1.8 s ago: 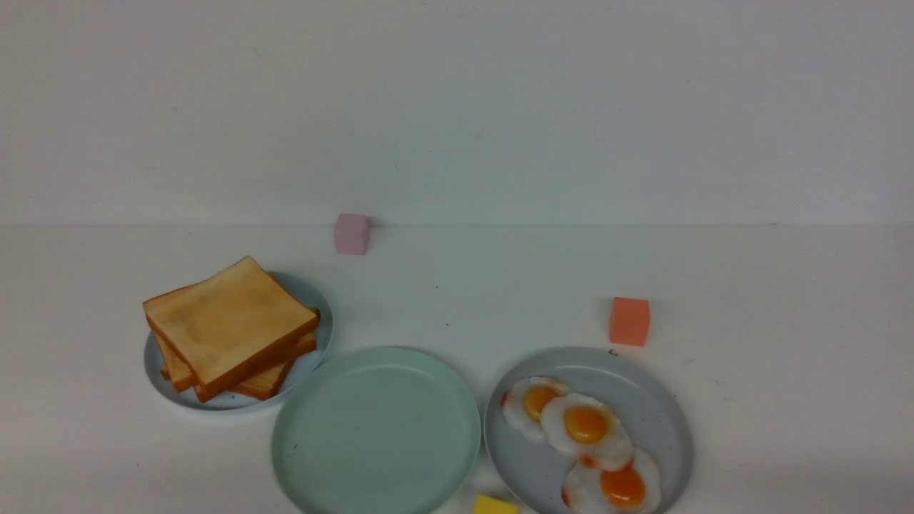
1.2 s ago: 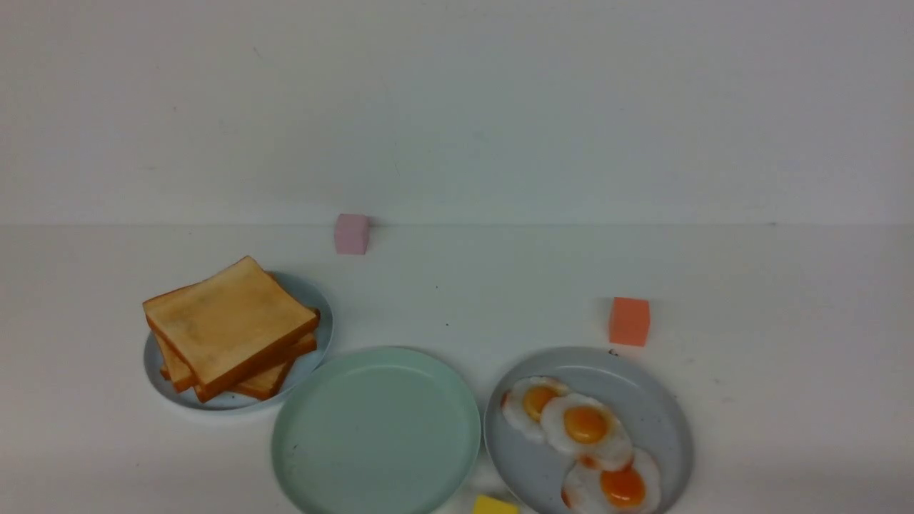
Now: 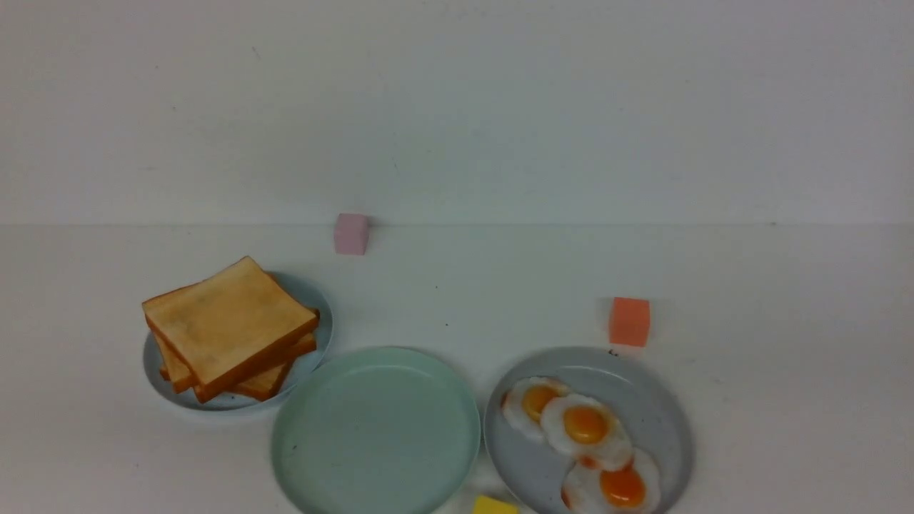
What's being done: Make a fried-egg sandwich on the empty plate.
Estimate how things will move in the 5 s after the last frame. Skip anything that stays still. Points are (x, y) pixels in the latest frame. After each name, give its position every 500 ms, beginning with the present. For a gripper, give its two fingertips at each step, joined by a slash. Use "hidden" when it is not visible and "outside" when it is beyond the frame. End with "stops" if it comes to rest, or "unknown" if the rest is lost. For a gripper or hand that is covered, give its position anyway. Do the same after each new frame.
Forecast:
toast slice: (231, 323) (231, 323) (231, 323) (231, 323) (234, 323) (239, 323) (238, 313) (330, 331) (388, 408) (381, 423) (376, 434)
robot's left gripper: outside outside (82, 341)/(112, 320) (103, 351)/(138, 321) (160, 346)/(192, 317) (173, 337)/(197, 314) (175, 297)/(182, 293) (280, 306)/(285, 303) (347, 374)/(353, 372) (332, 381)/(353, 374) (312, 346)/(350, 338)
robot's right gripper: outside outside (808, 399)/(840, 397) (770, 399)/(801, 399) (762, 401)/(792, 402) (761, 403)/(792, 404) (759, 414)/(789, 415) (714, 412)/(743, 411) (655, 384)/(680, 381) (602, 407)/(628, 401) (588, 413)/(616, 403)

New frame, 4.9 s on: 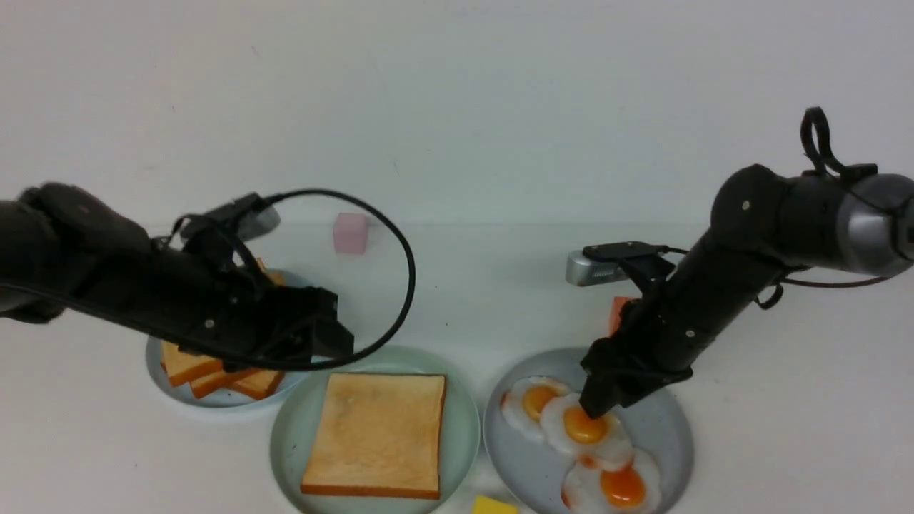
fried egg: (586, 431) (591, 431) (584, 403) (381, 410) (379, 415) (377, 420) (374, 425) (374, 425) (374, 425) hidden hidden
toast slice: (224, 320) (224, 320) (224, 320) (224, 320) (224, 320) (224, 320) (224, 320) (222, 304) (310, 350) (370, 392) (373, 402)
robot's left gripper: (315, 356)/(352, 347) (202, 342)/(245, 342) (144, 364)/(178, 365) (108, 472)/(144, 470) (130, 431)/(164, 420) (138, 329)/(169, 311) (147, 346)/(194, 323) (173, 323)/(175, 322) (285, 332)/(287, 332) (321, 402)/(327, 401) (266, 375)/(323, 365)
robot's right gripper: (586, 410)/(615, 399) (604, 410)/(605, 409) (600, 383)/(600, 383) (402, 376)/(404, 375) (383, 371)/(415, 353) (490, 337)/(534, 307) (520, 400)/(562, 366) (516, 416)/(558, 381) (536, 397)/(577, 359) (537, 396)/(579, 358) (623, 351)/(629, 346)

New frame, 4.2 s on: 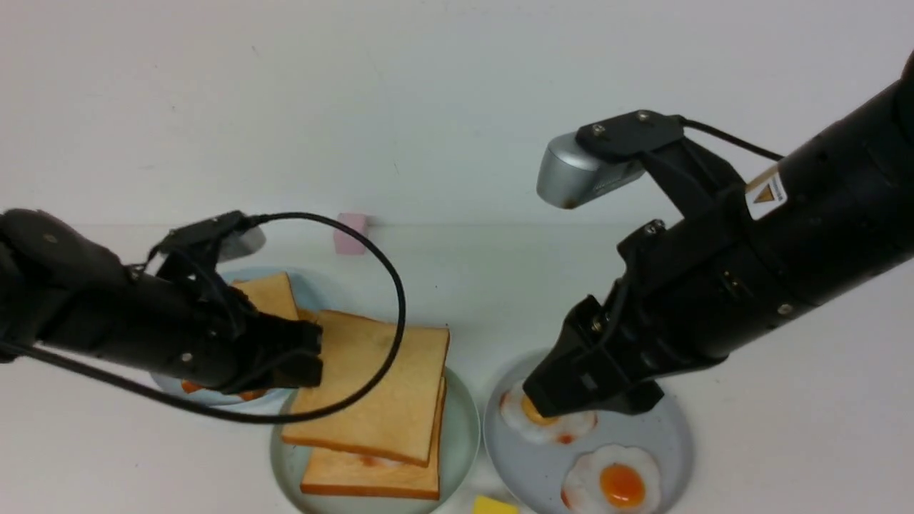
toast slice: (368, 385) (371, 396) (374, 406) stops
robot's left gripper: (313, 374)/(315, 373) (313, 399)/(337, 393) (244, 356)/(302, 347) outside outside outside outside outside stops
robot's right gripper: (536, 398)/(577, 360) (539, 394)/(578, 358) (706, 333)/(706, 333) (868, 452)/(868, 451) outside outside outside outside outside outside outside

